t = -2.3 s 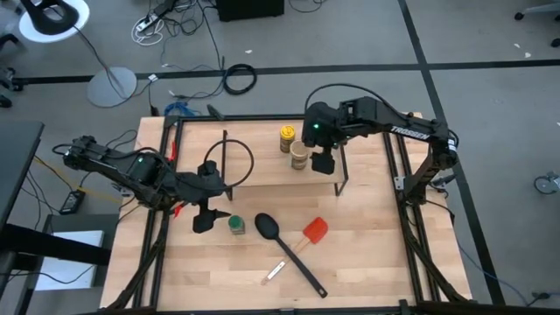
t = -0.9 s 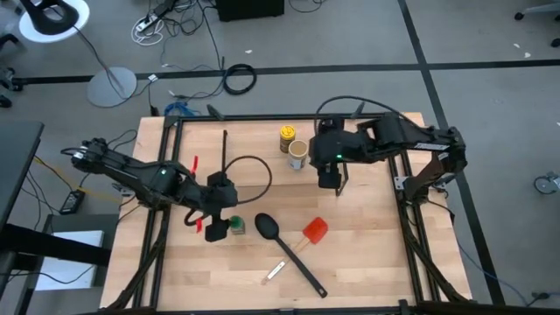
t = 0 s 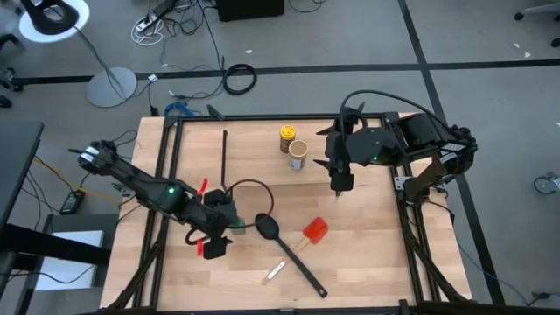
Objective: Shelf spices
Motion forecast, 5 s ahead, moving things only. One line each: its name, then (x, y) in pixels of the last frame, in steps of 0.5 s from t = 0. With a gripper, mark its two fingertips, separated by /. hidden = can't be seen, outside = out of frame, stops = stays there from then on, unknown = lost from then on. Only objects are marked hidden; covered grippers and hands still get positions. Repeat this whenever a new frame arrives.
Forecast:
robot's left gripper: (232, 220)/(232, 241) (230, 217)/(232, 238) (230, 214)/(233, 236) (231, 213)/(233, 234) (239, 212)/(241, 233) (249, 192)/(252, 210) (267, 167)/(269, 185) (287, 161)/(287, 179) (294, 157)/(294, 174) (288, 155)/(289, 172) (252, 148)/(255, 167)
robot's right gripper: (314, 159)/(317, 134) (314, 160)/(317, 135) (316, 169)/(317, 144) (317, 169)/(319, 145) (322, 179)/(322, 154) (337, 156)/(341, 131) (336, 144)/(341, 120) (334, 145)/(340, 121) stops

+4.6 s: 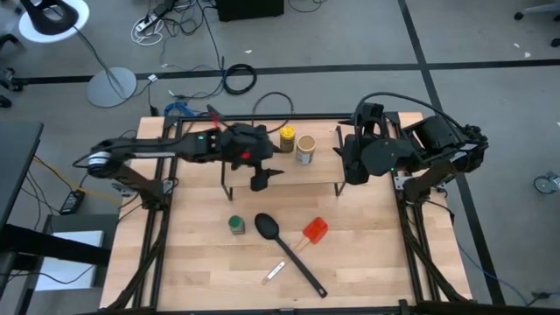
robot's left gripper: (283, 152)/(284, 170) (250, 153)/(252, 171) (251, 182)/(252, 200) (249, 200)/(249, 218) (243, 206)/(245, 225) (243, 209)/(246, 227) (241, 208)/(245, 226) (232, 213)/(235, 231) (230, 213)/(234, 230) (237, 216)/(239, 233) (238, 215)/(240, 232)
robot's right gripper: (334, 148)/(339, 123) (333, 148)/(338, 123) (332, 148)/(337, 124) (330, 150)/(335, 125) (329, 159)/(332, 134) (331, 171)/(333, 146) stops

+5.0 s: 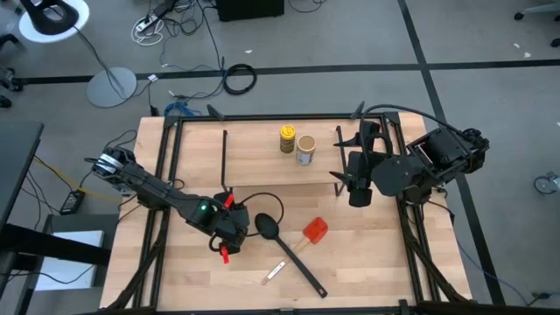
green-capped spice jar: hidden hidden hidden hidden (246, 207) (239, 163) (235, 133) (240, 138) stops
robot's left gripper: (238, 215)/(240, 232) (239, 215)/(241, 233) (240, 217)/(242, 229) (240, 216)/(243, 228) (247, 205)/(248, 218) (234, 146)/(236, 159) (233, 117)/(236, 128) (241, 127)/(243, 137) (244, 125)/(247, 138) (244, 108)/(248, 123) (232, 83)/(239, 100)
robot's right gripper: (331, 172)/(334, 146) (331, 172)/(334, 146) (331, 172)/(334, 146) (331, 172)/(334, 146) (331, 172)/(334, 146) (330, 173)/(333, 147) (331, 177)/(333, 151) (331, 177)/(333, 151) (330, 177)/(332, 151) (329, 174)/(332, 148) (320, 162)/(323, 139)

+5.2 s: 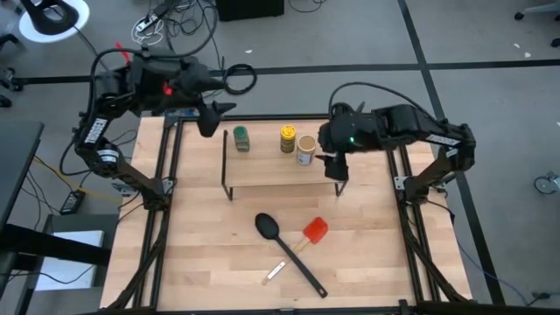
tan-lidded spice jar: (305, 150) (305, 150) (305, 150) (305, 150) (305, 150) (305, 150) (305, 150) (305, 150) (302, 150) (294, 152) (285, 152)
robot's left gripper: (228, 86)/(235, 104) (228, 98)/(235, 116) stops
robot's right gripper: (316, 156)/(319, 134) (317, 140)/(321, 121) (314, 147)/(317, 129) (313, 150)/(316, 133) (312, 152)/(315, 135) (309, 147)/(312, 130) (313, 131)/(314, 131) (321, 139)/(321, 139) (316, 152)/(316, 152) (304, 155)/(304, 155) (295, 154)/(295, 154)

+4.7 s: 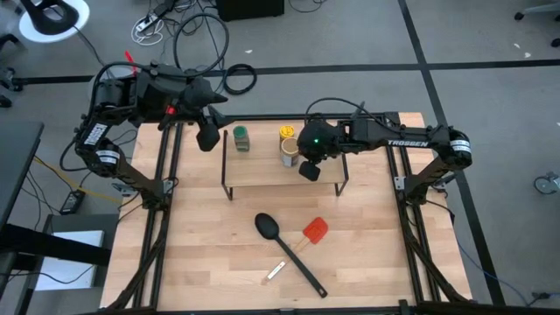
tan-lidded spice jar: (291, 152) (281, 152) (274, 151) (272, 151) (272, 151) (271, 147) (270, 142) stops
robot's right gripper: (301, 154)/(301, 154) (293, 154)/(293, 154) (284, 150)/(284, 150) (283, 156)/(283, 156) (277, 167)/(277, 167) (276, 157)/(276, 157) (272, 151)/(272, 151) (272, 154)/(272, 154) (280, 149)/(280, 149) (275, 145)/(275, 145) (270, 147)/(270, 147)

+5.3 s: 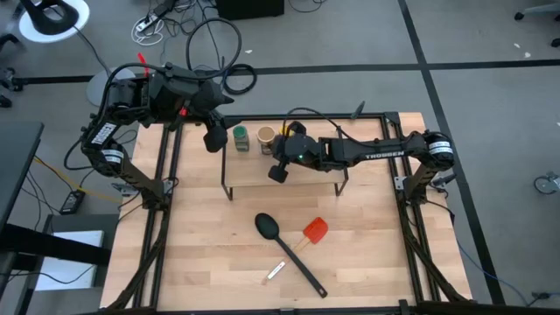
robot's left gripper: (233, 102)/(240, 120) (233, 102)/(240, 120) (233, 102)/(240, 120) (233, 102)/(240, 120) (233, 102)/(240, 120) (233, 102)/(240, 120) (233, 102)/(240, 120) (233, 102)/(240, 120) (201, 89)/(209, 108) (161, 90)/(167, 110) (217, 128)/(220, 146)
robot's right gripper: (268, 146)/(268, 146) (266, 141)/(266, 141) (265, 139)/(265, 139) (258, 149)/(258, 149) (274, 148)/(274, 148) (278, 143)/(278, 143) (284, 143)/(284, 143) (283, 148)/(283, 148) (268, 170)/(268, 170) (327, 150)/(327, 150) (341, 155)/(341, 155)

